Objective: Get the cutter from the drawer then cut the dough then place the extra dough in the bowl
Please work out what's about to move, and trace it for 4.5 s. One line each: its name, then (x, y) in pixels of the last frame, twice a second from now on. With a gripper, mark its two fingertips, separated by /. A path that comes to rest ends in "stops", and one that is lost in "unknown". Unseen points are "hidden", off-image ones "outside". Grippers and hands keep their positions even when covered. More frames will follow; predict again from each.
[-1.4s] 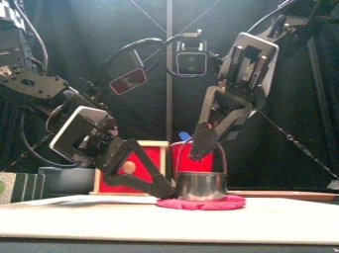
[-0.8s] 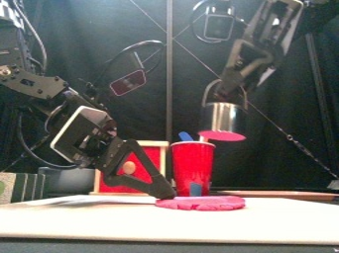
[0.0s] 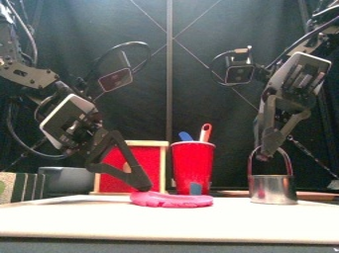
pink dough ring: (171, 200) (171, 200) (171, 201) (171, 201) (170, 201) (164, 172) (126, 96) hidden hidden hidden
left gripper: (146, 190)/(149, 188) (151, 185)/(155, 182) (153, 189)/(157, 185) (157, 198)/(160, 194) (164, 199)/(166, 196) (158, 144)/(162, 142) (120, 80)/(122, 78) (108, 99)/(112, 96) (97, 118)/(102, 113) (85, 137)/(91, 131)
right gripper: (265, 158)/(260, 157) (255, 153)/(249, 153) (248, 152)/(241, 152) (245, 155)/(238, 155) (244, 155)/(237, 156) (244, 156)/(237, 156) (239, 165)/(233, 164) (233, 166)/(227, 165) (227, 166)/(221, 165) (221, 167)/(215, 166)

